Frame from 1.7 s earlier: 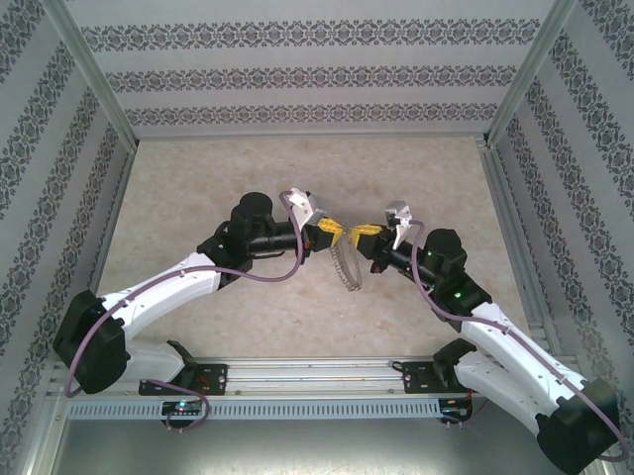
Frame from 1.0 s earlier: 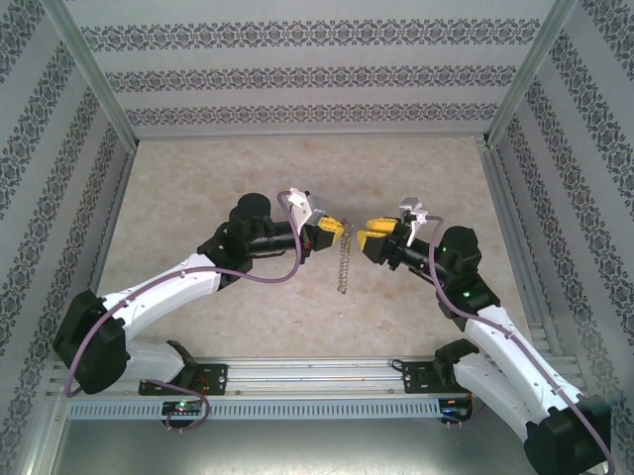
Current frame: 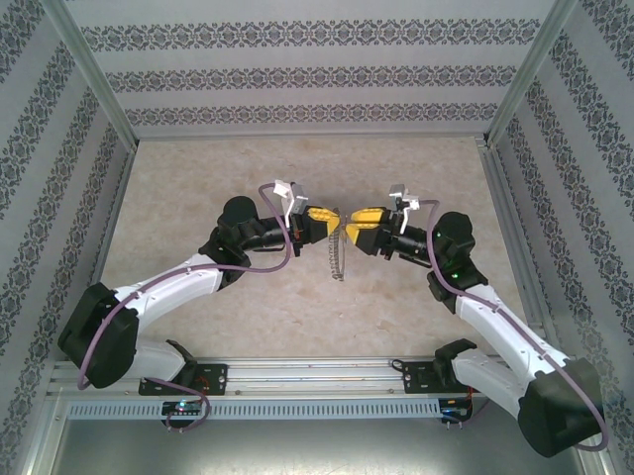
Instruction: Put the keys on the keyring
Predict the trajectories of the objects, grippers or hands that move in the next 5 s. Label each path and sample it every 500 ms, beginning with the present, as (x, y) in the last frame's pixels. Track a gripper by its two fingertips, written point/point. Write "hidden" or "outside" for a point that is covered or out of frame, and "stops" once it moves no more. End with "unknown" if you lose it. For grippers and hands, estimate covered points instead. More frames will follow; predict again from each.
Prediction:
large metal keyring with small rings: (338, 247) (337, 243) (336, 238) (330, 218) (327, 205) (331, 204) (330, 206) (328, 210) (326, 213) (328, 220) (330, 228)
key with yellow tag: (342, 233) (341, 231) (340, 230) (337, 207) (336, 194) (341, 195) (340, 197) (338, 201) (336, 204) (334, 209) (332, 214)
robot's left gripper: (338, 219)/(338, 219) (338, 216)/(338, 217) (321, 200)/(326, 209) (296, 170)/(313, 191) (299, 154)/(306, 163) (280, 139)/(302, 154) (244, 133)/(279, 144) (239, 131)/(274, 145) (279, 166)/(297, 177) (311, 204)/(317, 208) (319, 198)/(322, 201)
robot's right gripper: (347, 227)/(352, 217) (341, 219)/(343, 215) (342, 215)/(342, 215) (340, 194)/(340, 194) (338, 180)/(338, 180) (341, 180)/(341, 180) (344, 180)/(344, 179) (337, 178)/(338, 178) (336, 190)/(336, 189) (334, 198)/(334, 198) (331, 203)/(331, 202)

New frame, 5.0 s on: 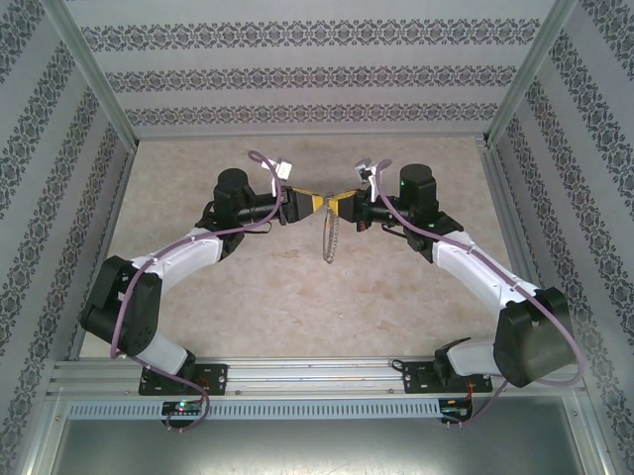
robot's left gripper: (319, 198)/(322, 201) (327, 202)/(329, 205) (326, 202)/(329, 204) (326, 203)/(328, 205) (328, 205)/(328, 206) (329, 208)/(330, 209) (331, 212)/(332, 212) (330, 209)/(331, 209) (331, 206)/(331, 206) (330, 204)/(331, 206) (320, 196)/(325, 203)
robot's right gripper: (331, 203)/(331, 202) (330, 203)/(330, 203) (330, 205)/(330, 205) (331, 205)/(331, 205) (332, 205)/(332, 205) (333, 207)/(333, 206) (359, 190)/(368, 186) (341, 205)/(348, 201) (334, 205)/(336, 204) (336, 203)/(336, 203) (340, 203)/(341, 203)

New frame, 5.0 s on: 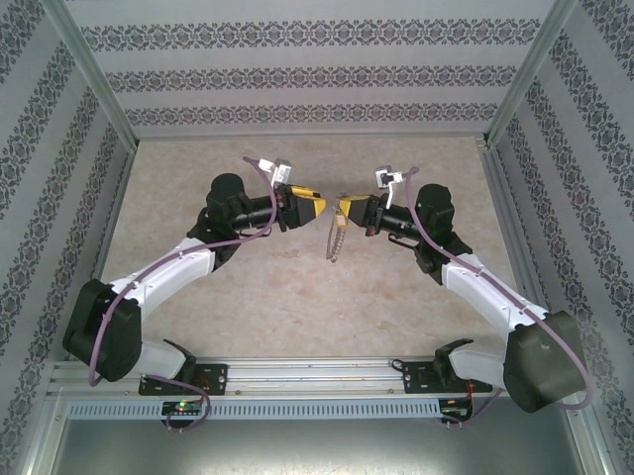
large metal keyring with small rings: (337, 228) (330, 235) (329, 238) (328, 239) (328, 237) (331, 238) (330, 236) (326, 230) (324, 223) (325, 224) (321, 217)
key with yellow tag: (341, 217) (337, 225) (336, 226) (335, 226) (335, 225) (335, 225) (334, 222) (334, 216) (333, 211) stops
robot's left gripper: (320, 196)/(325, 203) (323, 207)/(327, 214) (326, 213)/(329, 218) (329, 208)/(331, 212) (330, 213)/(332, 215) (331, 213)/(331, 213) (327, 210)/(328, 210) (326, 198)/(326, 198) stops
robot's right gripper: (341, 203)/(341, 203) (337, 211)/(337, 210) (336, 212)/(336, 212) (335, 212)/(335, 212) (335, 212)/(335, 212) (335, 211)/(335, 210) (352, 205)/(358, 199) (333, 221)/(341, 213) (327, 215)/(333, 210) (329, 216)/(329, 216) (322, 223)/(322, 223)

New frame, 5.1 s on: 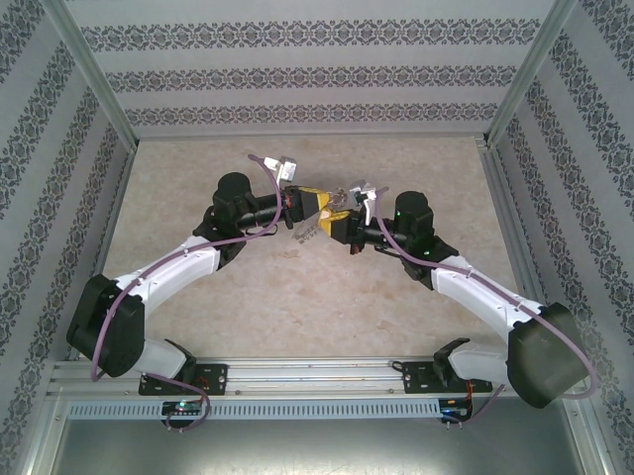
large metal keyring with small rings: (320, 216) (326, 219) (332, 222) (330, 222) (325, 220) (329, 220) (329, 221) (326, 224) (329, 230) (332, 231) (334, 233)
key with yellow tag: (328, 211) (331, 209) (334, 207) (335, 208) (334, 207) (334, 207) (334, 207) (337, 209) (338, 214) stops
robot's left gripper: (328, 197)/(328, 197) (327, 194)/(328, 194) (327, 193)/(327, 194) (327, 193)/(327, 193) (327, 193)/(327, 193) (327, 192)/(327, 192) (327, 192)/(327, 192) (319, 190)/(326, 196) (318, 187)/(325, 196) (324, 202)/(328, 207) (329, 199)/(331, 203)
robot's right gripper: (322, 223)/(322, 223) (347, 216)/(353, 210) (345, 190)/(350, 187) (335, 189)/(338, 187) (331, 190)/(334, 189) (331, 190)/(332, 189) (331, 190)/(331, 190) (337, 192)/(337, 192) (337, 200)/(337, 200) stops

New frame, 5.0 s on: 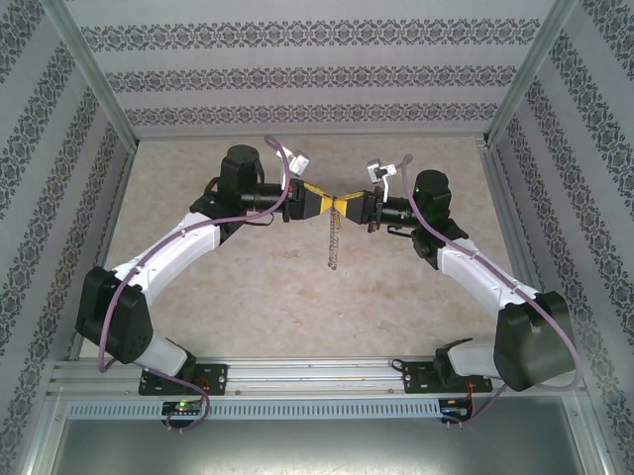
large metal keyring with small rings: (334, 233) (333, 233) (332, 234) (332, 234) (334, 234) (335, 233) (336, 232) (333, 228) (329, 231) (330, 225) (325, 223)
robot's right gripper: (335, 204)/(335, 204) (335, 205)/(336, 205) (335, 205)/(336, 204) (335, 205)/(336, 204) (335, 205)/(335, 204) (344, 199)/(347, 194) (352, 217)/(360, 211) (336, 221)/(346, 214) (335, 215)/(336, 214) (336, 219)/(336, 218) (324, 225)/(324, 224)

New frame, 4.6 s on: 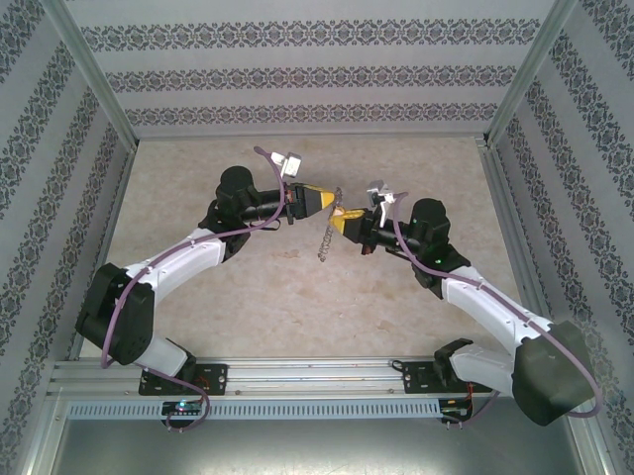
large metal keyring with small rings: (330, 224) (324, 222) (317, 221) (311, 220) (316, 217) (324, 212) (332, 208) (325, 212) stops
key with yellow tag: (338, 211) (334, 209) (331, 208) (327, 207) (326, 206) (330, 203) (335, 201) stops
robot's left gripper: (333, 196)/(333, 196) (332, 198)/(332, 198) (328, 195)/(328, 195) (328, 188)/(328, 188) (328, 187)/(328, 187) (325, 180)/(325, 180) stops
robot's right gripper: (335, 220)/(335, 219) (324, 225)/(325, 224) (333, 219)/(334, 218) (322, 216)/(322, 216) (321, 214)/(321, 214) (346, 216)/(352, 209) (351, 188)/(356, 188) (337, 183)/(340, 183) (334, 181)/(337, 181) (331, 179)/(333, 179) (332, 179)/(332, 179)

